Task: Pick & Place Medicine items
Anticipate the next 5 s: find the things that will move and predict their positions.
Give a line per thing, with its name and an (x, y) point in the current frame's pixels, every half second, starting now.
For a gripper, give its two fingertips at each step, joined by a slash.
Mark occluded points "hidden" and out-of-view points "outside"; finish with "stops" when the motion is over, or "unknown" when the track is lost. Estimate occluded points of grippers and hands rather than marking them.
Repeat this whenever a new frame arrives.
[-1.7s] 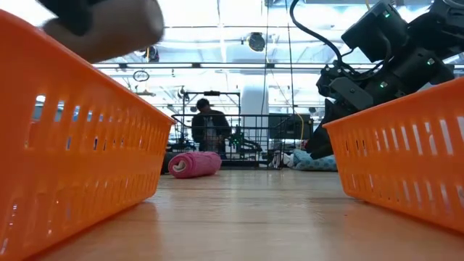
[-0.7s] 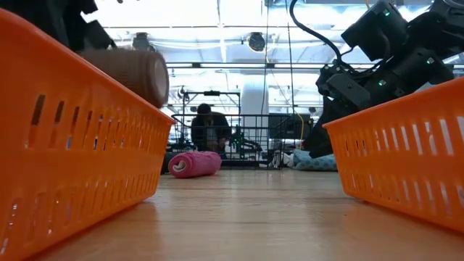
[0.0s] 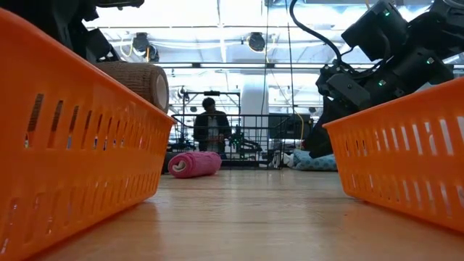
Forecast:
brown bandage roll: (122, 92) (124, 94) (125, 95) (125, 95) (123, 99) (121, 104) (120, 106) (114, 100) (89, 73) (63, 45) (44, 30)
orange plastic basket: (71, 138) (72, 138) (72, 138) (72, 138) (76, 141) (79, 144) stops
robot's left gripper: (83, 105)/(72, 97) (90, 109)/(64, 90) (103, 103)/(67, 74) (121, 61)/(88, 22) (113, 68)/(94, 47) (99, 85)/(92, 78) outside (143, 101)/(95, 81) (146, 104)/(118, 96) (145, 58)/(134, 52) (59, 37)/(36, 37)

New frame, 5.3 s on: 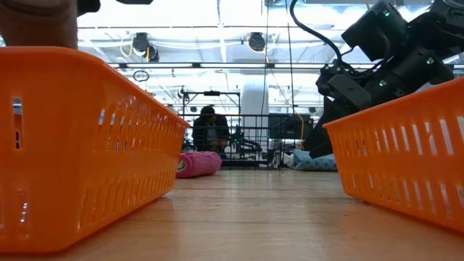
brown bandage roll: (38, 33) (33, 40) (78, 44) (115, 47) (112, 47) hidden hidden hidden hidden hidden hidden
robot's left gripper: (51, 22)/(19, 22) outside (77, 31)/(56, 44) (105, 16)/(81, 29) (132, 27)/(77, 53) (176, 48)/(125, 70) (183, 72)/(174, 72) (175, 126)/(176, 125) (174, 137)/(177, 134) (168, 142)/(173, 138) (160, 130)/(169, 124)
robot's right gripper: (302, 145)/(309, 152) (303, 145)/(309, 152) (297, 138)/(304, 147) stops

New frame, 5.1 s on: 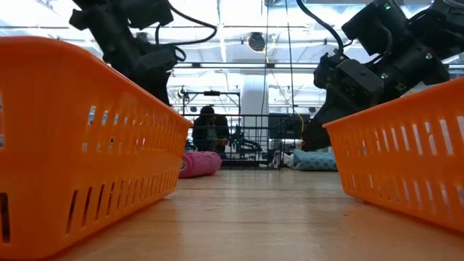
robot's left gripper: (161, 124)/(172, 119) (162, 155)/(175, 155) (165, 166)/(177, 168) (163, 171)/(175, 172) (172, 167)/(182, 168) (164, 170)/(174, 172) (165, 171)/(174, 172) (167, 170)/(175, 171) (167, 170)/(176, 171) (170, 165)/(178, 166) (173, 153)/(180, 152)

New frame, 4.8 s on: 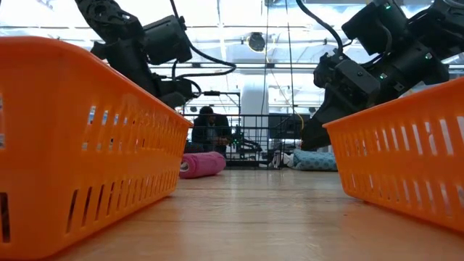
black bandage roll: (181, 153) (186, 139) (191, 128) (207, 57) hidden hidden hidden (88, 29) (71, 43) (82, 72) (100, 105)
robot's left gripper: (171, 157)/(179, 157) (174, 145)/(181, 141) (181, 137)/(184, 126) (204, 76)/(197, 40) outside outside (122, 24)/(43, 24) (153, 17)/(91, 32) (106, 53)/(41, 95) (82, 27)/(16, 81) (158, 43)/(83, 110)
robot's right gripper: (298, 135)/(301, 144) (298, 135)/(301, 145) (297, 134)/(300, 144) (297, 134)/(300, 144) (297, 134)/(301, 144) (297, 134)/(301, 144) (297, 134)/(300, 144) (297, 134)/(301, 144) (294, 130)/(301, 144) (286, 116)/(293, 134) (286, 115)/(293, 133)

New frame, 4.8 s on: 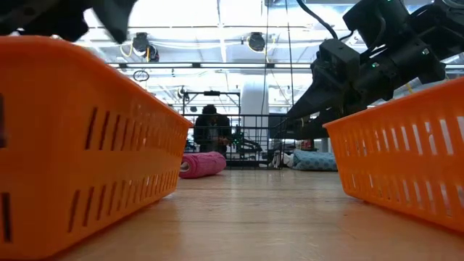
black bandage roll: (98, 109) (103, 99) (107, 91) stops
robot's left gripper: (111, 37)/(32, 99) (192, 47)/(144, 93) (189, 27)/(187, 14) (207, 88)/(216, 72) (203, 119)/(218, 114) (202, 141)/(222, 137) (198, 141)/(222, 136) (195, 162)/(221, 162) (187, 166)/(213, 169) (164, 168)/(185, 177) (182, 169)/(204, 174)
robot's right gripper: (286, 115)/(293, 133) (286, 115)/(293, 133) (286, 116)/(292, 132) (282, 89)/(278, 105) (305, 33)/(291, 50) (325, 21)/(306, 41) (325, 24)/(306, 44) stops

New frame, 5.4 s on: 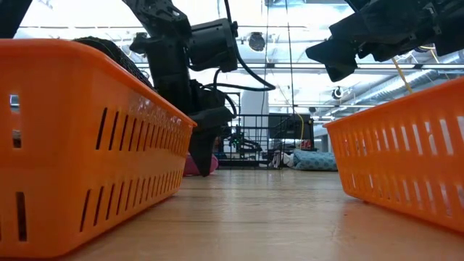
pink bandage roll: (193, 164) (193, 164) (193, 164) (194, 164) (197, 163) (199, 163) stops
robot's left gripper: (184, 168)/(207, 173) (184, 168)/(207, 172) (184, 168)/(208, 172) (184, 169)/(207, 172) (189, 169)/(203, 171) (193, 168)/(208, 170) (195, 168)/(210, 169) stops
robot's right gripper: (325, 26)/(307, 46) (325, 26)/(307, 46) (325, 26)/(307, 46) (325, 26)/(307, 46) (325, 26)/(307, 46) (325, 26)/(307, 46) (325, 26)/(307, 46) (325, 26)/(307, 46) (325, 26)/(307, 46) (320, 38)/(305, 55) (320, 38)/(305, 55)

